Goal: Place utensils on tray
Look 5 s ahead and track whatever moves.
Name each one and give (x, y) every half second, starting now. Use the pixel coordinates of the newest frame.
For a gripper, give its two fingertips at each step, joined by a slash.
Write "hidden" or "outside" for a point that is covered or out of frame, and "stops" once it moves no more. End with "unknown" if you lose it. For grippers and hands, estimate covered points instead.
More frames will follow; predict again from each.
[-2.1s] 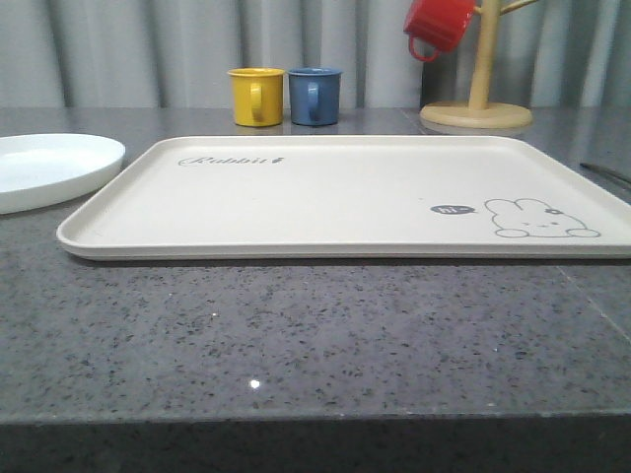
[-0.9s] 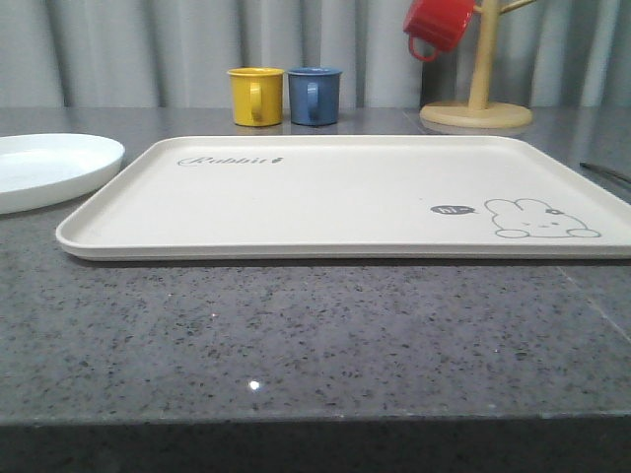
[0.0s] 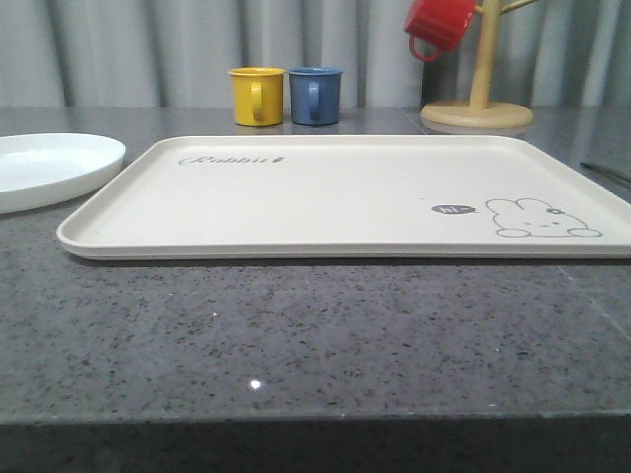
white plate: (14, 172) (14, 172) (14, 172) (14, 172) (14, 172) (30, 158) (110, 120) (229, 181) (246, 195) stops
robot's left gripper: outside outside outside outside outside outside (41, 75)/(43, 75) (164, 152)/(165, 152) (146, 147)/(177, 139) outside outside

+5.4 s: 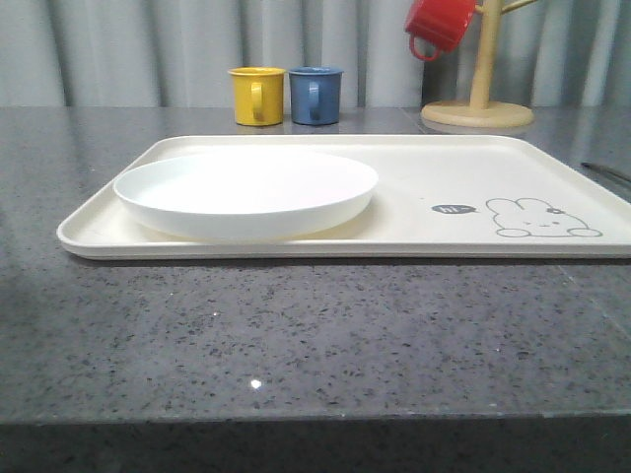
metal fork: (613, 175) (613, 175) (613, 175) (613, 175) (613, 168) (573, 171) (497, 194) (459, 195) (444, 195) stops
robot's right gripper: outside outside outside outside outside (577, 149)/(586, 149) (463, 161)/(472, 162) (436, 174)/(465, 178) (513, 83)/(558, 83) outside outside

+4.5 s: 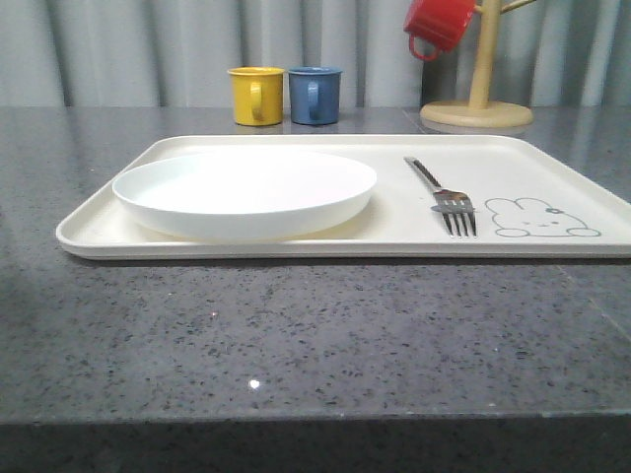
metal chopsticks: hidden hidden hidden (510, 161) (496, 199) stops
metal spoon: hidden hidden hidden hidden hidden hidden hidden hidden hidden (599, 114) (563, 177)
robot's right gripper: outside outside outside (522, 157)/(540, 163) (505, 183)/(541, 196) (608, 96)/outside outside outside outside (618, 112)/(627, 113) (556, 168)/(566, 171)

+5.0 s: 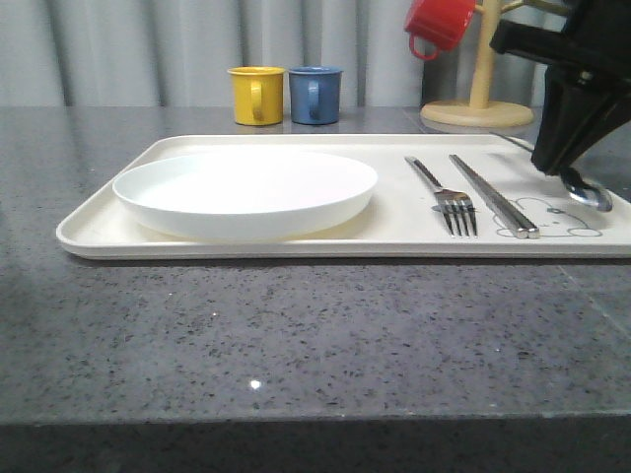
metal spoon: (563, 175) (563, 194) stops
robot's right gripper: (558, 164)/(568, 166) (535, 144)/(586, 156) outside outside outside outside outside outside stops

